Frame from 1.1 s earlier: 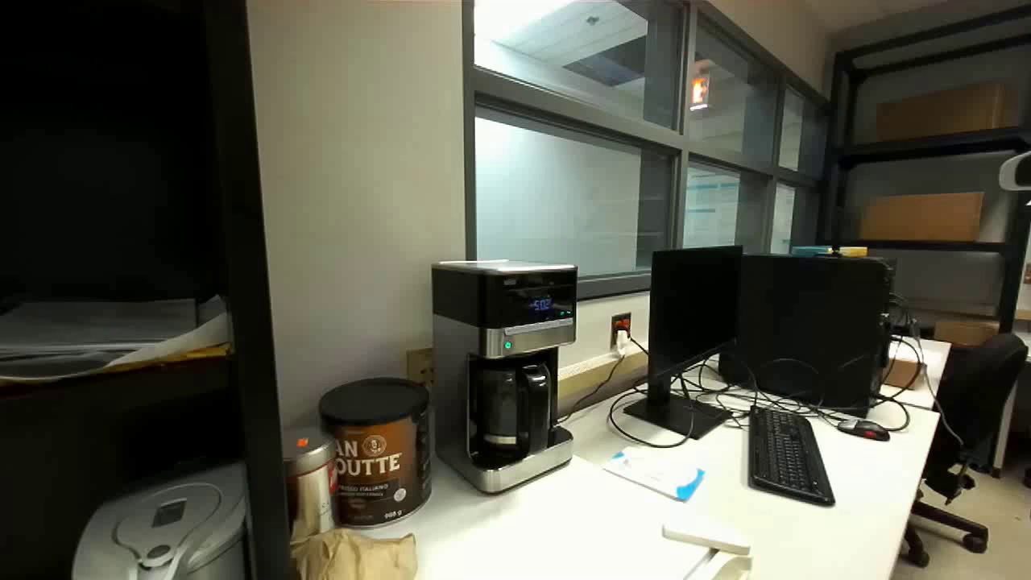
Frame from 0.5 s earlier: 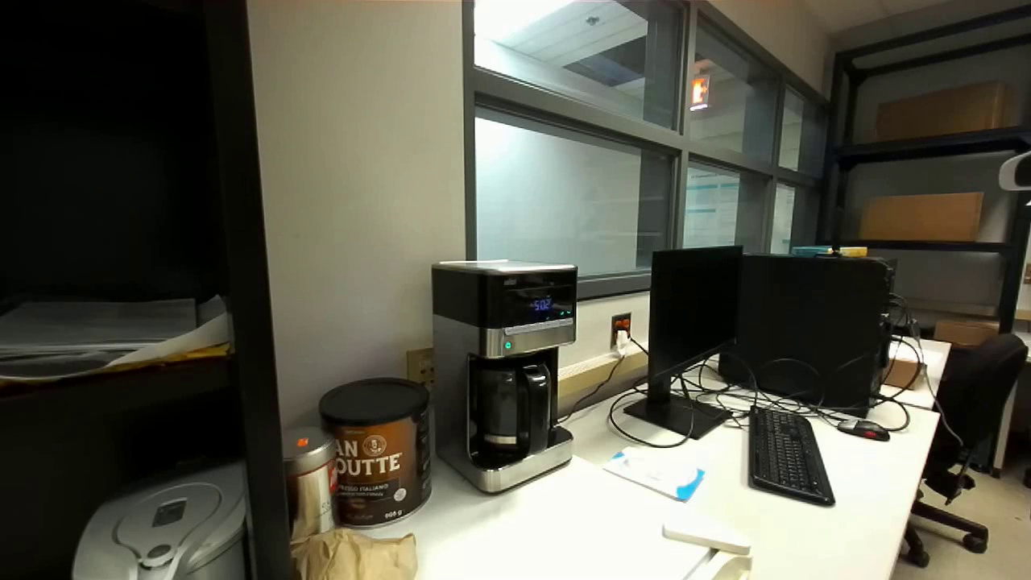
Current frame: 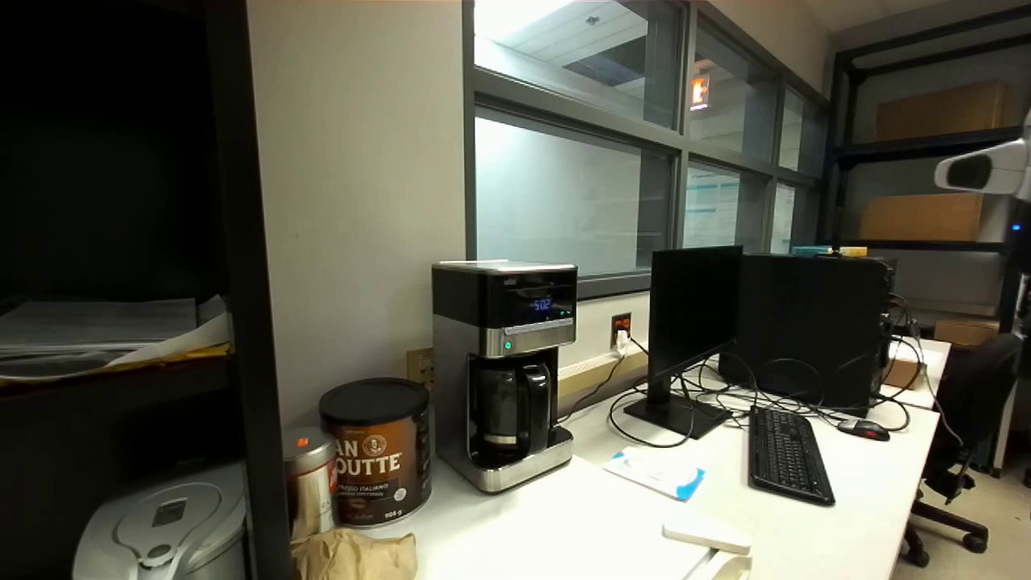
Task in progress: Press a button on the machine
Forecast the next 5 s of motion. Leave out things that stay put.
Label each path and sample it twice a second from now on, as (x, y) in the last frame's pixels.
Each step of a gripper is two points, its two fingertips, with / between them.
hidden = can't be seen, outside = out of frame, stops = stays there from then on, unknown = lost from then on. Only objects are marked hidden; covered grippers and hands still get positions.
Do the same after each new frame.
gripper: (1027, 378)/outside (848, 317)/(856, 356) (743, 324)/(746, 333) (688, 320)/(688, 320) (650, 312)/(651, 313) (622, 317)/(623, 318) (600, 321)/(600, 322) (584, 325)/(584, 325) stops

